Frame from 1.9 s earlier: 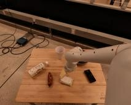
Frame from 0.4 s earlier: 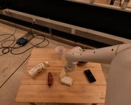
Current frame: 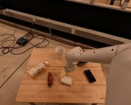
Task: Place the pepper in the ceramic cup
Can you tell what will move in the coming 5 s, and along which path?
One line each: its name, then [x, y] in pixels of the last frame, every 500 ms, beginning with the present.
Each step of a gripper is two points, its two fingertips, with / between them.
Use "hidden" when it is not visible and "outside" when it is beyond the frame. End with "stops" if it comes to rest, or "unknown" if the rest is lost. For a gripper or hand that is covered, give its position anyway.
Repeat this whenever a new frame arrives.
red pepper: [50, 79] [50, 79] [50, 79] [50, 79] [50, 79] [50, 79] [53, 81] [54, 80] [54, 79] [53, 79] [54, 81]
robot gripper: [61, 78]/[71, 70] [58, 79]/[69, 71] [48, 82]/[60, 74] [42, 82]/[55, 74] [43, 80]/[56, 72] [47, 77]/[54, 73] [50, 76]/[53, 74] [50, 75]/[53, 73] [50, 73]/[53, 71] stops

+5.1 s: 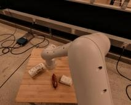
red pepper: [54, 81] [55, 80] [55, 80] [55, 80] [55, 80] [56, 78] [56, 78] [54, 74] [53, 68] [53, 61] [53, 56]
robot gripper: [51, 72]/[52, 71] [50, 74]/[54, 71] [49, 77]/[57, 72] [49, 79]/[59, 72] [50, 80]/[59, 74] [53, 79]/[56, 76] [53, 78]/[56, 76] [52, 74]/[55, 71] [51, 68]/[54, 66] [50, 62]/[53, 59] [50, 56]/[53, 54]

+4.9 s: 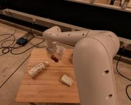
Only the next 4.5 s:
red pepper: [53, 57] [53, 51] [55, 48] [57, 47] [58, 46] [57, 44] [57, 44] [57, 45] [60, 51] [60, 51]
robot gripper: [50, 57]/[53, 55] [51, 52]/[54, 50] [53, 49]/[56, 46] [54, 47]/[58, 45] [55, 45]/[59, 44] [54, 44]/[58, 42] [54, 44]/[58, 42] [54, 45]/[58, 43] [52, 47]/[61, 45] [52, 48]/[62, 45]

